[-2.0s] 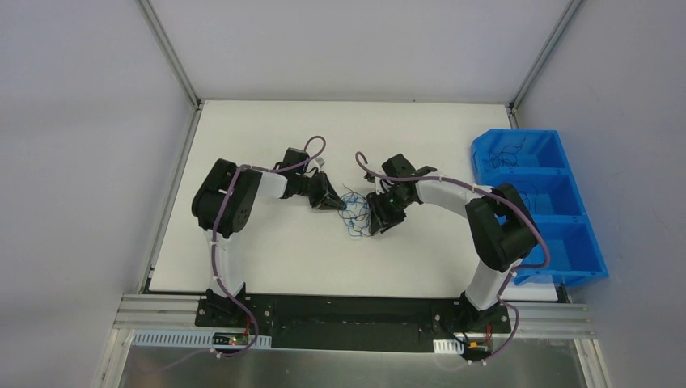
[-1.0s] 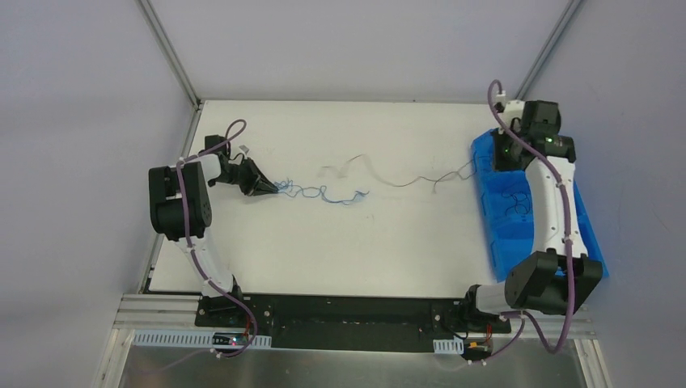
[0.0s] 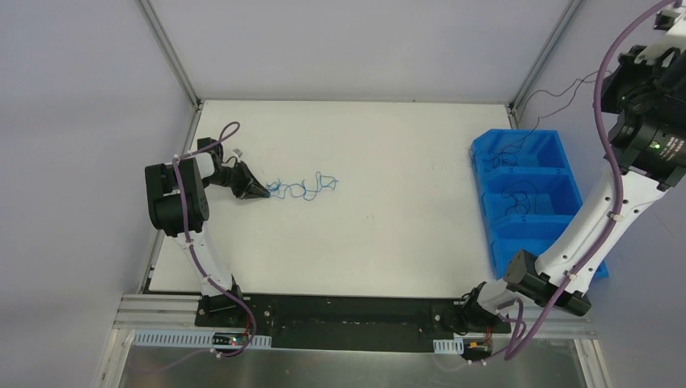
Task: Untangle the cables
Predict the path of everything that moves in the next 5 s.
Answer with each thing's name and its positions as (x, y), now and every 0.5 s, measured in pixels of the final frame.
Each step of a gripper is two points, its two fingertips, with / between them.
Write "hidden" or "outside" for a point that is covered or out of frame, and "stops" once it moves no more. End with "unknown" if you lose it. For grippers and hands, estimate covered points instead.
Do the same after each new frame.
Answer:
dark brown cable: (544, 109) (544, 94) (534, 117) (539, 142) (532, 193) (525, 203) stops
thin blue cable: (304, 188) (304, 188) (306, 188) (308, 188) (321, 189) (335, 191) (357, 197) (356, 199) (353, 204) (363, 196) (401, 176)
thin blue cable: (297, 189) (297, 189) (299, 189) (302, 189) (315, 190) (331, 194) (352, 203) (350, 204) (344, 208) (348, 199) (390, 178)
robot's left gripper: (269, 194)/(269, 193) (269, 192)/(270, 191) (273, 192)/(273, 192) (276, 192)/(276, 191) (289, 195)/(290, 195) (312, 203)/(313, 203) (339, 211)/(340, 210) (334, 211)/(336, 211) (329, 210)/(331, 209) (298, 203)/(298, 202) (259, 206)/(262, 203)
robot's right gripper: (607, 81)/(607, 81) (606, 53)/(606, 53) (583, 98)/(583, 98) (597, 118)/(597, 118) (581, 168)/(581, 168) (536, 173)/(555, 178) (434, 171)/(454, 171) (364, 181)/(380, 179) (358, 189)/(361, 189) (406, 179)/(406, 179) (459, 160)/(459, 160)

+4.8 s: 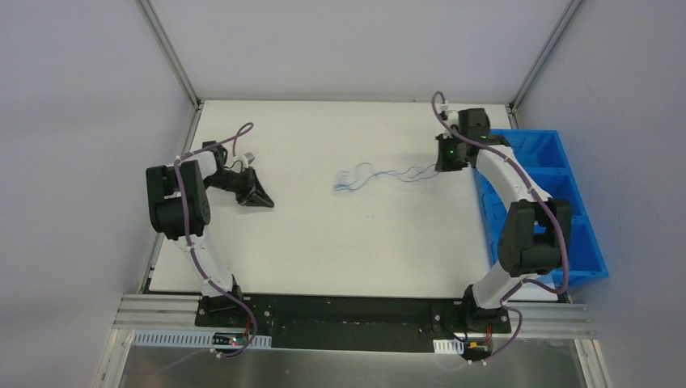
thin blue cable: (383, 177) (429, 176) (414, 190) (398, 205) (384, 218) (382, 219) (383, 206) (386, 187) (414, 223) (453, 227) (491, 239)
thin blue cable: (366, 178) (429, 177) (409, 198) (388, 219) (369, 238) (369, 240) (326, 192) (264, 124) (235, 127) (280, 156) (320, 182)
robot's left gripper: (272, 204)/(273, 203) (268, 200)/(273, 194) (276, 186)/(285, 179) (319, 201)/(326, 200) (358, 206)/(363, 216) (379, 220)/(380, 231) (333, 154)/(334, 155) (227, 94)/(228, 94) (212, 105)/(213, 105) (301, 156)/(301, 157) (311, 160)/(312, 160)
robot's right gripper: (436, 169)/(436, 169) (435, 161)/(435, 161) (402, 161)/(402, 161) (395, 201)/(395, 201) (400, 204)/(400, 204) (400, 202)/(400, 202) (419, 198)/(419, 198) (438, 207)/(438, 207) (451, 215)/(451, 215) (479, 176)/(479, 176) (538, 174)/(538, 174)

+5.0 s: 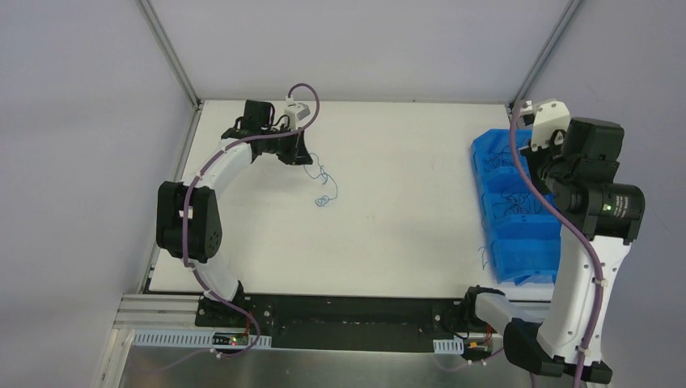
thin blue cable: (494, 241) (557, 199) (583, 211) hidden hidden (522, 257) stops
thin blue cable: (323, 183) (319, 179) (322, 178) (322, 177) (336, 181) (366, 189) (367, 215) (363, 227) (367, 226) (423, 212) (511, 226)
robot's left gripper: (312, 160)/(312, 160) (313, 159)/(314, 159) (314, 156)/(314, 157) (314, 155)/(315, 155) (322, 160)/(322, 160) (372, 156)/(372, 157) (316, 174)/(328, 176) (278, 167)/(292, 164) (275, 175)/(290, 172) (294, 169)/(306, 167) (309, 159)/(319, 156)
robot's right gripper: (540, 171)/(540, 171) (581, 181)/(581, 181) (610, 197)/(610, 197) (602, 213)/(602, 213) (551, 203)/(582, 209) (480, 171)/(504, 174) (424, 192)/(444, 185) (365, 221)/(377, 205) (369, 224)/(369, 224) (441, 191)/(441, 191) (524, 197)/(524, 197)

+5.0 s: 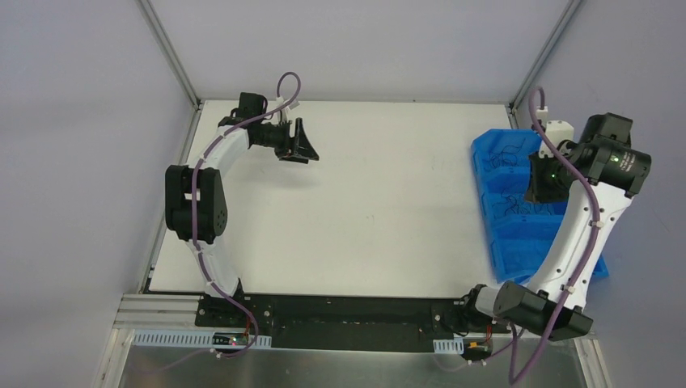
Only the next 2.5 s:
thin blue cable: (519, 228) (539, 238) (540, 248) stops
robot's left gripper: (309, 159)/(319, 156) (312, 162)/(321, 159) (312, 163)/(321, 159) (304, 165)/(319, 160) (248, 135)/(272, 132) (225, 173)/(255, 170)
robot's right gripper: (527, 198)/(527, 198) (567, 217)/(567, 217) (565, 230)/(568, 231) (506, 192)/(540, 190) (445, 125)/(473, 127) (397, 154)/(421, 156)

